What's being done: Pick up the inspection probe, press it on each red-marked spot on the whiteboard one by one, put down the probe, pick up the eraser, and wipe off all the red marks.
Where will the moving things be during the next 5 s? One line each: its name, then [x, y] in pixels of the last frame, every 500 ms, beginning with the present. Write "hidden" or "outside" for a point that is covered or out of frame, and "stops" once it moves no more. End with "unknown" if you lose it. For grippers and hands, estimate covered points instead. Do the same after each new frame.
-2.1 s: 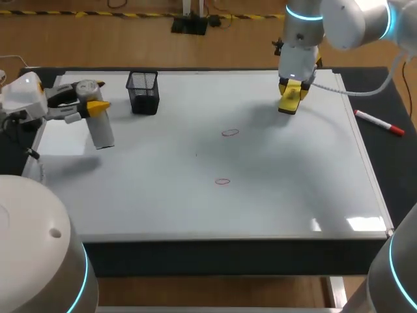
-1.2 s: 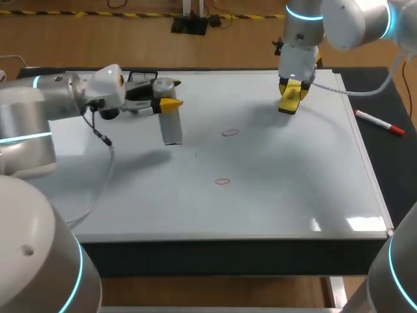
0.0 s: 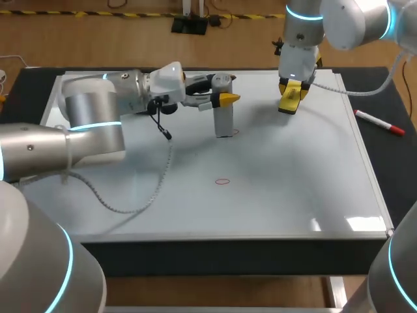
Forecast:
gray inspection probe: [223, 105] [227, 106] [231, 107] [231, 108] [231, 108] [226, 107] [211, 104] [192, 104] [153, 113] [119, 123] [108, 129]
robot's left gripper: [232, 86] [238, 86] [239, 88] [240, 89] [241, 89] [241, 88] [232, 81] [201, 83] [158, 91] [119, 102] [111, 106]

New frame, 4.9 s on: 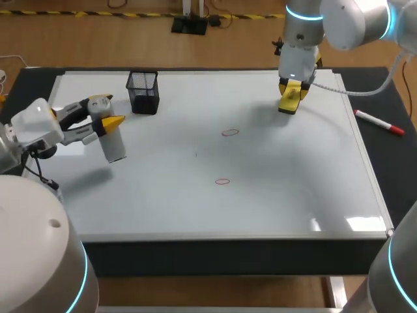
yellow whiteboard eraser: [291, 97] [273, 105] [255, 113] [235, 122] [214, 130] [215, 133] [218, 133] [229, 130] [240, 128] [253, 120] [266, 109]
robot's right gripper: [294, 94] [281, 98] [252, 111] [227, 119] [214, 125] [214, 129] [217, 130] [229, 126] [241, 124] [249, 112] [271, 99]

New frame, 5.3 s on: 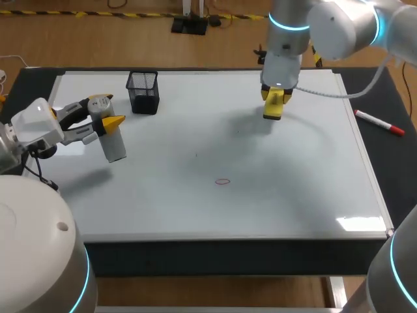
gray inspection probe: [108, 129] [108, 129] [108, 129] [129, 133] [155, 137] [191, 145] [211, 152] [218, 154] stops
yellow whiteboard eraser: [274, 103] [284, 100] stops
robot's left gripper: [111, 106] [111, 106] [111, 106] [123, 107] [162, 117] [201, 125] [223, 133] [230, 135] [233, 137] stops
robot's right gripper: [276, 99] [286, 96] stops

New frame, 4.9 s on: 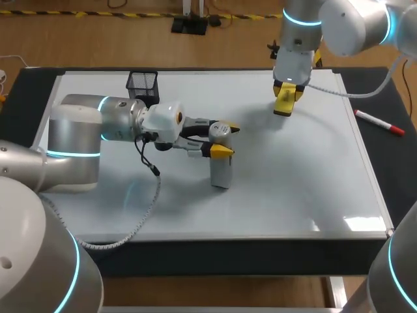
gray inspection probe: [220, 155] [212, 147] [201, 137] [161, 131] [134, 128] [124, 129] [121, 129] stops
yellow whiteboard eraser: [285, 99] [285, 99] [285, 99] [285, 99] [285, 99] [285, 99] [274, 109] [256, 126] [234, 151] [220, 168] [217, 173]
robot's left gripper: [231, 139] [230, 138] [212, 120] [168, 109] [133, 107] [125, 107] stops
robot's right gripper: [288, 96] [288, 96] [288, 96] [288, 96] [288, 96] [288, 96] [279, 102] [257, 122] [233, 147] [213, 168] [205, 173]

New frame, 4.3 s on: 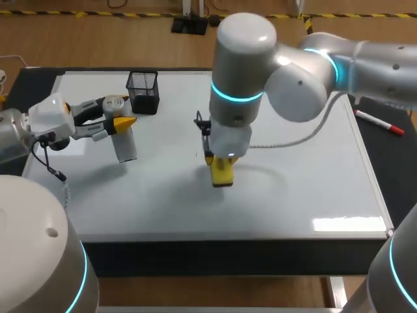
yellow whiteboard eraser: [222, 166] [218, 171] [215, 175] [212, 180] [227, 176] [239, 171] [248, 161] [256, 150] [259, 137] [262, 115] [260, 103]
robot's right gripper: [221, 161] [208, 172] [206, 175] [213, 176] [227, 172] [240, 168] [252, 149] [257, 145] [262, 130] [263, 110] [260, 99]

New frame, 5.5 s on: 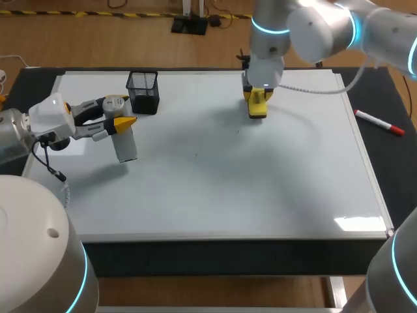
gray inspection probe: [121, 129] [121, 129] [121, 129] [121, 129] [121, 129] [121, 129] [121, 129] [122, 104] [126, 66] [129, 59] [132, 56]
robot's left gripper: [125, 107] [125, 107] [125, 107] [125, 107] [125, 107] [125, 107] [126, 107] [126, 81] [132, 42] [135, 29] [139, 28]
robot's right gripper: [258, 98] [255, 98] [255, 99] [262, 94] [277, 79] [285, 57] [289, 56] stops

